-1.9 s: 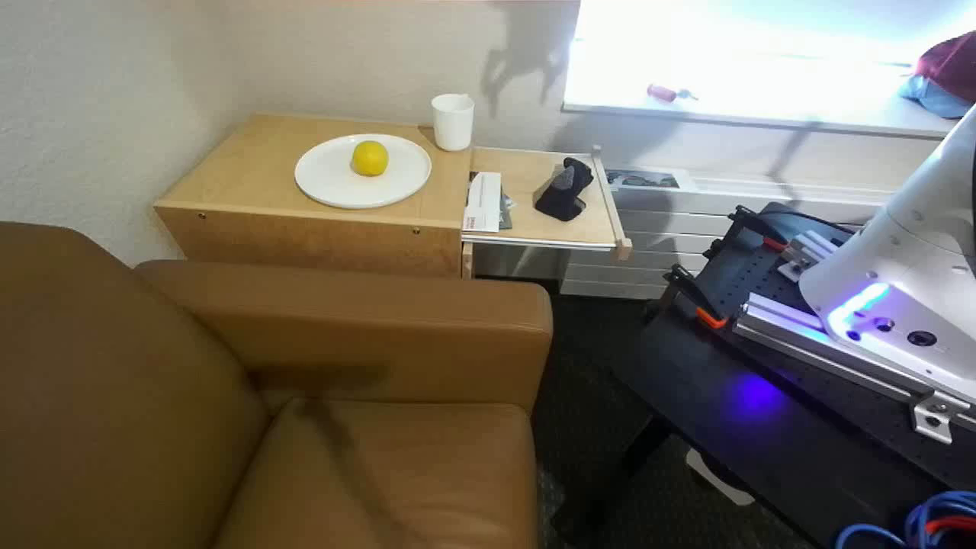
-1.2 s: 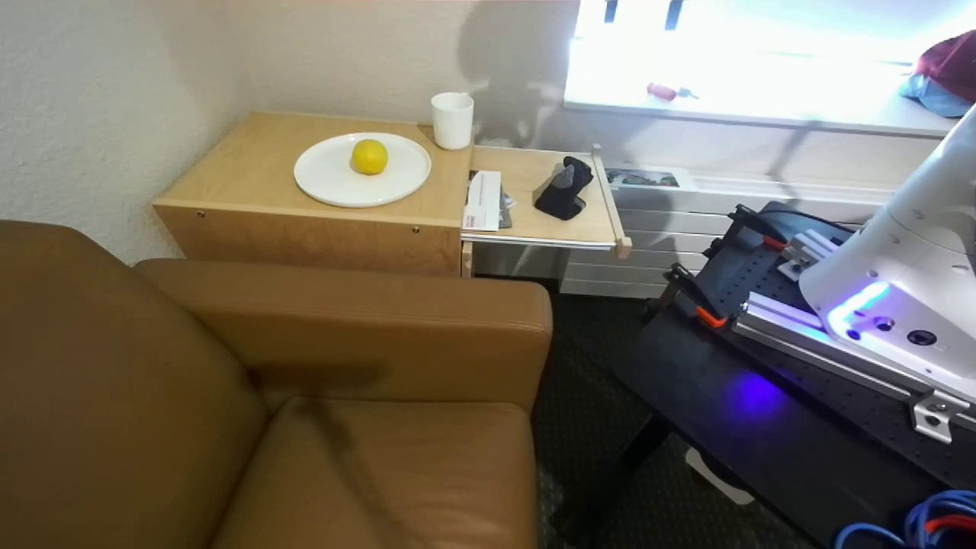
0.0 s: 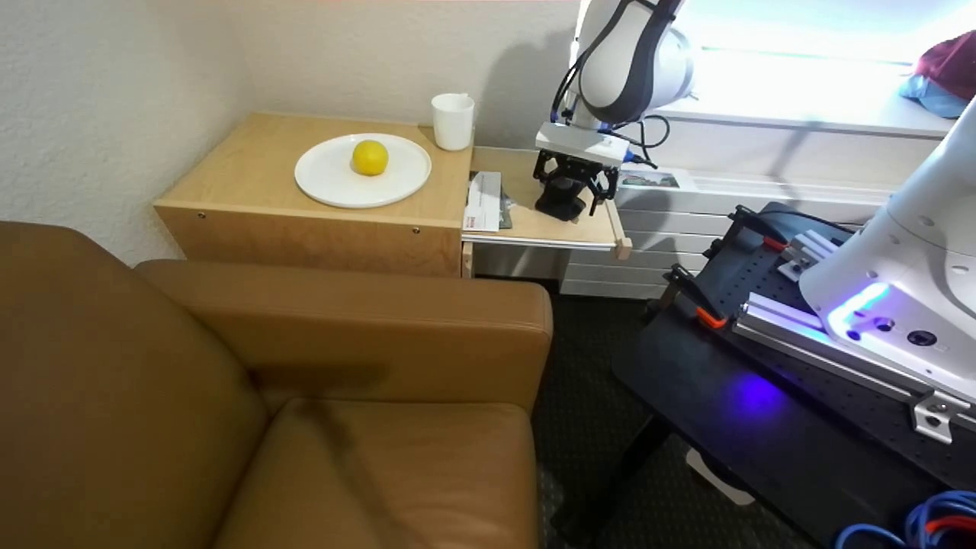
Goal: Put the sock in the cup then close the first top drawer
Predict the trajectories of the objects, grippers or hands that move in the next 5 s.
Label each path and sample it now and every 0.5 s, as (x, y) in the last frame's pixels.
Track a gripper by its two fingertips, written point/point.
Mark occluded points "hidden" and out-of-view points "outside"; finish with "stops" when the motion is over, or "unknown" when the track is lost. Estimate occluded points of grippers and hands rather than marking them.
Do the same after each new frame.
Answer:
black sock: (563, 192) (570, 188) (570, 186) (570, 185) (570, 185) (570, 187) (514, 172) (467, 56) (454, 43) (444, 36) (427, 49)
gripper: (589, 212)/(546, 200) (596, 198)/(556, 184) (569, 194)/(528, 177) (591, 179)/(551, 163) (583, 177)/(557, 167) (573, 182)/(568, 181) (523, 136)/(520, 134) (487, 1)/outside (483, 1)/outside outside (434, 19)/(433, 15)

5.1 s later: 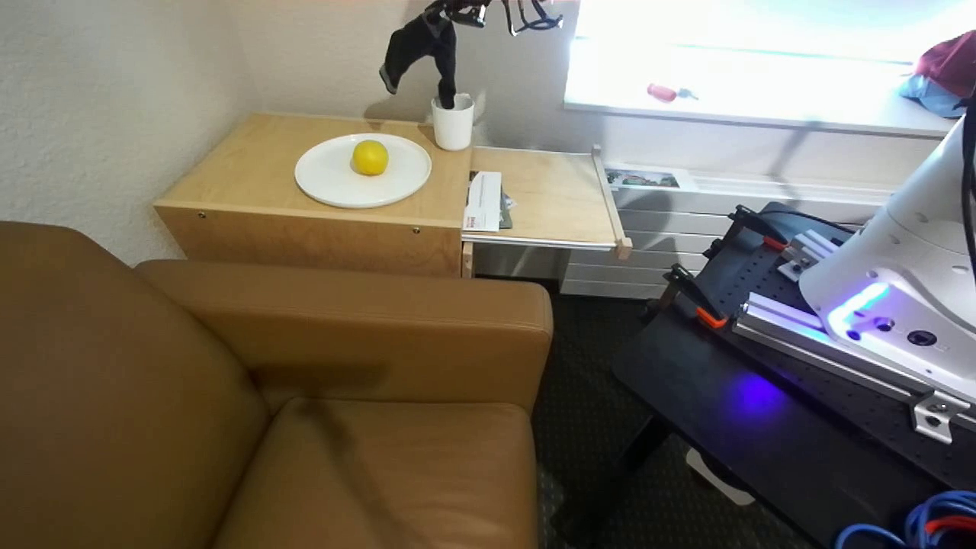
black sock: (424, 52) (425, 79) (438, 99) stops
light wooden drawer: (540, 198) (540, 198) (540, 198) (540, 198) (540, 198) (540, 198) (540, 198) (540, 198) (540, 198) (538, 198) (513, 197)
gripper: (432, 23)/(431, 20) (426, 55)/(425, 52) (440, 88)/(434, 74) (480, 101)/(455, 74) (542, 69)/(503, 51) (633, 123)/(588, 124) (689, 167)/(642, 174) (660, 181)/(621, 183) (653, 197)/(626, 194) (637, 200)/(614, 194) (607, 196)/(587, 183)

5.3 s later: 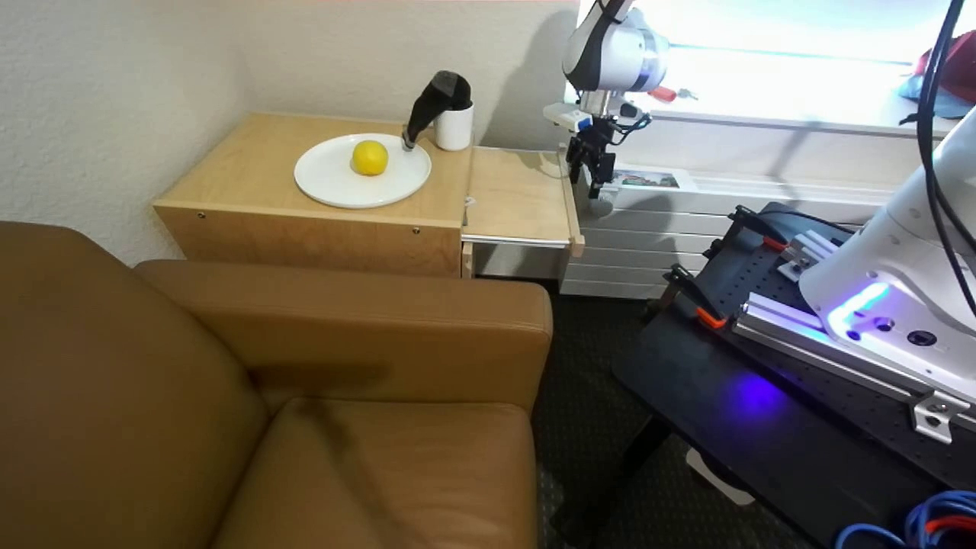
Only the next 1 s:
light wooden drawer: (500, 197) (468, 195) (436, 194)
gripper: (593, 198)/(573, 184) (567, 198)/(546, 184) (538, 198)/(514, 183)

